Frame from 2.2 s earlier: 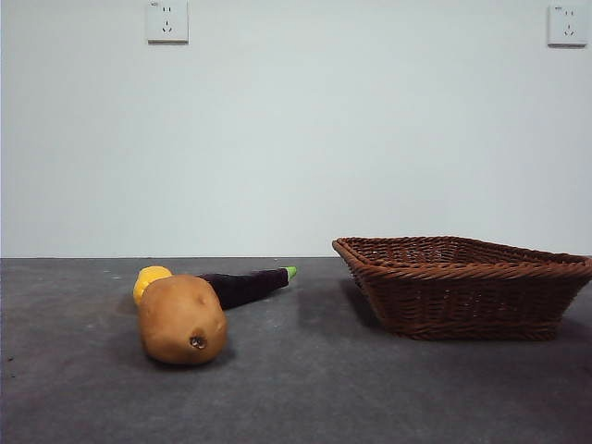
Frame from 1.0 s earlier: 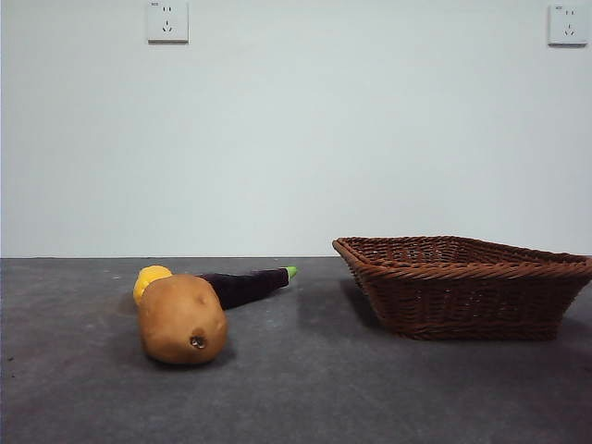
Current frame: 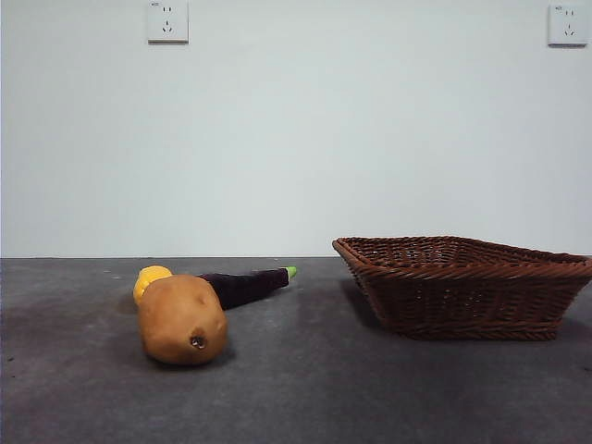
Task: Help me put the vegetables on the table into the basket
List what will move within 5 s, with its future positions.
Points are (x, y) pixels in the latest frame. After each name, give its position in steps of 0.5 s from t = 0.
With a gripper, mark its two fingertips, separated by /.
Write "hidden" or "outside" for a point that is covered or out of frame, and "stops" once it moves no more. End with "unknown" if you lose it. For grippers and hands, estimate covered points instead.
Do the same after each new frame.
brown wicker basket: (464, 287) (464, 287) (464, 287) (464, 287) (465, 285) (472, 250) (497, 99) (499, 53) (500, 52) (515, 79) (511, 131)
yellow corn cob: (154, 288) (154, 288) (154, 288) (154, 288) (154, 288) (154, 288) (154, 288) (154, 288) (149, 290) (190, 199) (304, 75)
left gripper: outside (0, 69)/(43, 60) (0, 120)/(61, 111) (0, 145)/(70, 135) (0, 158)/(58, 146) (13, 178)/(44, 161) (82, 228)/(162, 211) (114, 276)/(192, 271) (125, 290)/(179, 281) (171, 195)/(216, 198) (280, 74)/(335, 74)
right gripper: outside outside (516, 168)/(590, 199) (480, 225)/(561, 251) (499, 261)/(545, 267) (521, 220)/(534, 221) (566, 49)/(581, 53) (572, 1)/(586, 1) (572, 0)/(586, 0) outside (564, 117)/(579, 120)

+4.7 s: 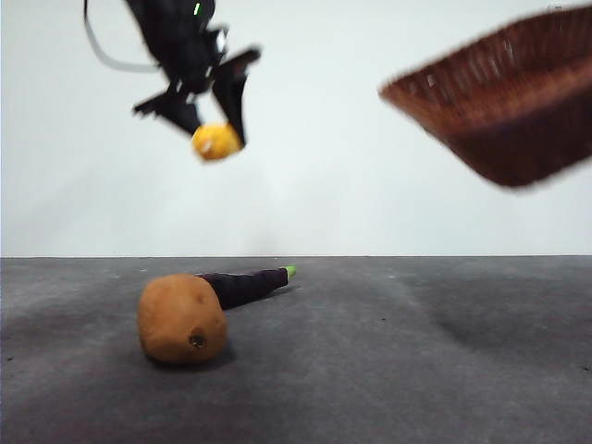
brown wicker basket: (525, 95) (499, 161) (460, 128) (473, 140) (490, 166) (501, 171) (506, 174) (508, 176) (502, 175) (481, 172) (480, 181)
yellow corn cob: (216, 142) (378, 20) (371, 58) hidden (418, 171) (428, 178) (433, 182) (437, 183) (428, 182) (400, 178) (405, 191)
brown potato: (182, 319) (182, 319) (182, 319) (182, 319) (182, 319) (182, 319) (180, 319) (230, 239) (390, 49) (486, 88) (497, 153)
left gripper: (199, 135)/(242, 145) (350, 22)/(414, 14) (344, 59)/(408, 60) (327, 92)/(396, 67) (254, 53)/(322, 39) (150, 212)/(241, 198) (113, 323)/(218, 314) (191, 249)/(266, 231) (348, 79)/(424, 23) (428, 103)/(517, 18) (353, 120)/(441, 41)
right gripper: outside (563, 117)/(578, 120) (525, 83)/(540, 87) (531, 92)/(546, 95) (553, 114)/(568, 117) (561, 113)/(576, 116) (565, 115)/(580, 118) (568, 117)/(583, 119) (563, 115)/(578, 118) (541, 112)/(556, 113) (535, 114)/(551, 115)

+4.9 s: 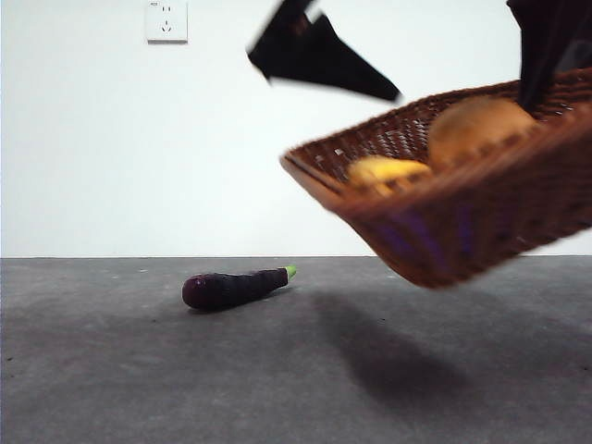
brown wicker basket: (470, 176) (505, 194) (518, 202) (518, 202) (518, 202) (457, 156) (420, 130) (431, 166) (468, 284) stops
yellow corn cob: (390, 183) (443, 211) (463, 222) (463, 222) (463, 222) hidden hidden (357, 190) (394, 282) (398, 278) (401, 275)
brown potato: (485, 146) (527, 171) (544, 181) (544, 181) (544, 181) (457, 137) (407, 109) (419, 146) (461, 269) (465, 274) (467, 277)
purple eggplant: (237, 288) (237, 288) (237, 288) (238, 288) (253, 182) (327, 65) (349, 55) (369, 124) (419, 249) (427, 251) (432, 252)
left gripper: (399, 97)/(495, 0) (239, 178)/(307, 144) (186, 260)/(242, 259) (200, 290)/(237, 295) (216, 181)/(247, 191) (288, 76)/(337, 63) (316, 65)/(386, 29) outside outside outside outside
right gripper: (524, 111)/(540, 112) (562, 123)/(577, 124) (577, 128)/(590, 129) (577, 128)/(590, 129) (577, 128)/(590, 129) (517, 94)/(530, 97) (475, 73)/(489, 77) (480, 112)/(493, 112) (512, 244)/(524, 244) (514, 255)/(527, 257) (516, 216)/(551, 231)

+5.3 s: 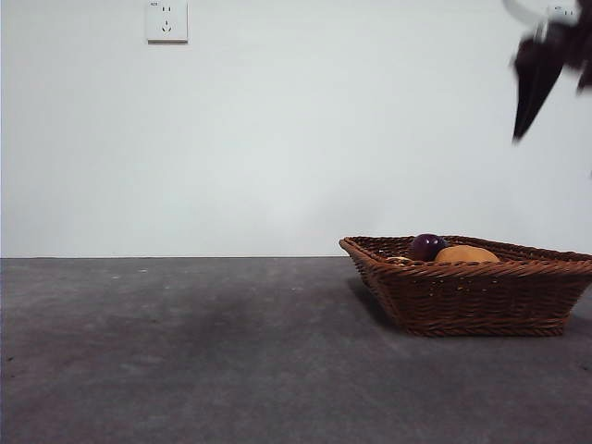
right gripper: (516, 141)/(590, 176) outside outside outside (553, 28)/(590, 60) (553, 29)/(590, 60) (553, 29)/(590, 60) (555, 29)/(590, 61) (557, 30)/(590, 61) outside outside

